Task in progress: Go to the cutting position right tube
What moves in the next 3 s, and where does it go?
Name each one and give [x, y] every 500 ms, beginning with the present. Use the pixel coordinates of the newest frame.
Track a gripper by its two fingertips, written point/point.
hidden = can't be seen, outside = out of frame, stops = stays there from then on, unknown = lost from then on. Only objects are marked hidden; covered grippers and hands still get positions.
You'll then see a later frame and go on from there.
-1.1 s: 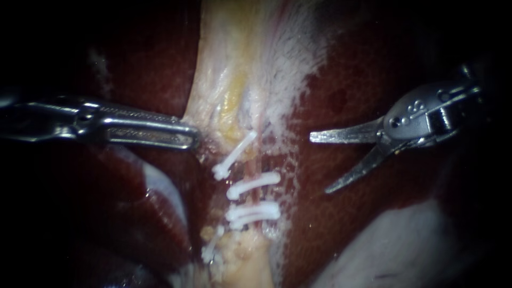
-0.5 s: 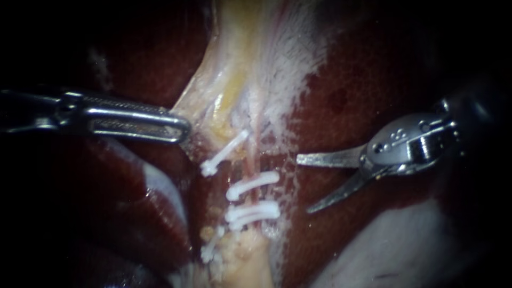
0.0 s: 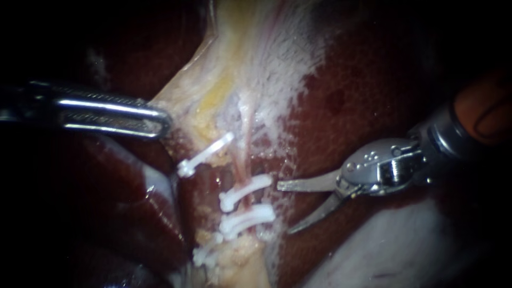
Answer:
right gripper: [278, 186]/[288, 232] [263, 191]/[269, 228] [249, 197]/[251, 224] [247, 200]/[247, 223] [248, 203]/[247, 222] [248, 205]/[245, 221] [245, 205]/[237, 220]

